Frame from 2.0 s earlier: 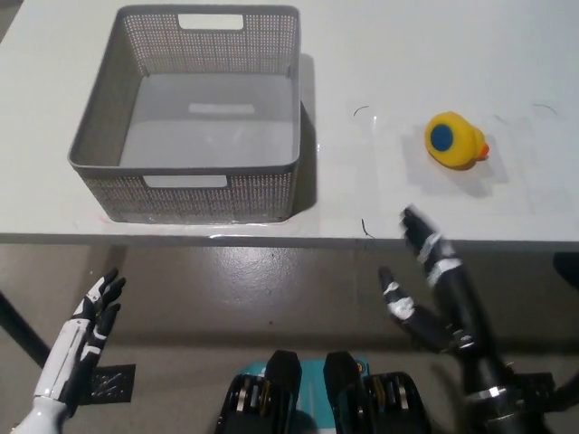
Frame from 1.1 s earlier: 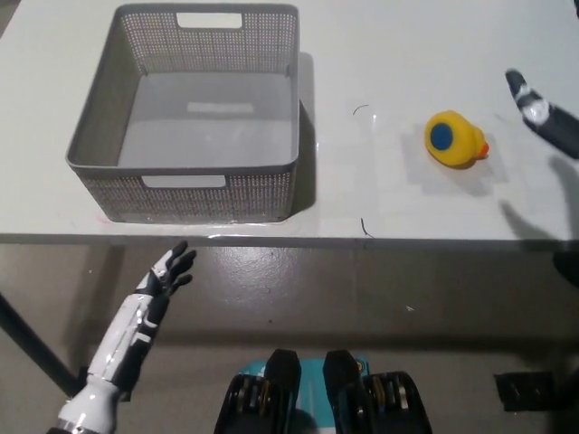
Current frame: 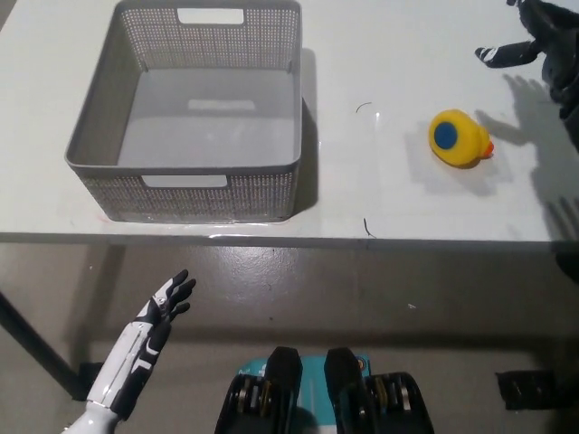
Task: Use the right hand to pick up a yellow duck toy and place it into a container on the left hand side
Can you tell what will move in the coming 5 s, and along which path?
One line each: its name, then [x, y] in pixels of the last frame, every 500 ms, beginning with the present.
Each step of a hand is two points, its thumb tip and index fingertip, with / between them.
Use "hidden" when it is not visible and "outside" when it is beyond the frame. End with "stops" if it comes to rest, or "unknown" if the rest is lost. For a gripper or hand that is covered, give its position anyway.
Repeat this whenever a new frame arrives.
yellow duck toy: [458, 139] [458, 139] [458, 139] [458, 139] [458, 139] [456, 138] [446, 139] [447, 139] [447, 139] [448, 141] [453, 146]
left robot hand: [167, 325]/[186, 271] [166, 325]/[184, 274] [165, 323]/[184, 272] [164, 322]/[183, 271] [165, 321]/[186, 269] [166, 317]/[188, 264] [166, 317]/[189, 264] [167, 316]/[190, 262] [167, 313]/[190, 259] [165, 311]/[188, 255] [163, 309]/[185, 253]
right robot hand: [477, 52]/[507, 0] [460, 100]/[490, 55] [450, 121]/[473, 82] [455, 133]/[474, 94] [467, 165]/[487, 118] [462, 175]/[483, 127] [444, 160]/[465, 115] [435, 147]/[451, 103] [418, 159]/[436, 109] [427, 169]/[438, 111] [443, 168]/[455, 119]

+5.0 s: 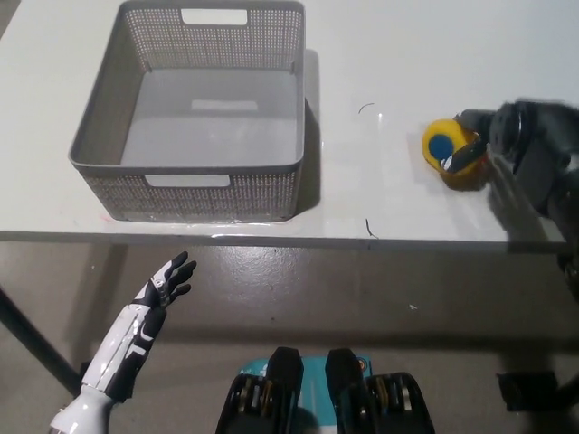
yellow duck toy: [453, 146] [451, 143] [462, 99] [439, 0] hidden [186, 33] [185, 131] stops
right robot hand: [443, 168]/[455, 119] [439, 160]/[459, 120] [445, 124]/[473, 82] [347, 9]/[375, 0] [158, 5]/[187, 0] [164, 42]/[199, 0] [169, 61]/[204, 0] [230, 54]/[279, 15] [298, 226]/[338, 134] [334, 359]/[373, 273] [329, 351]/[376, 264]

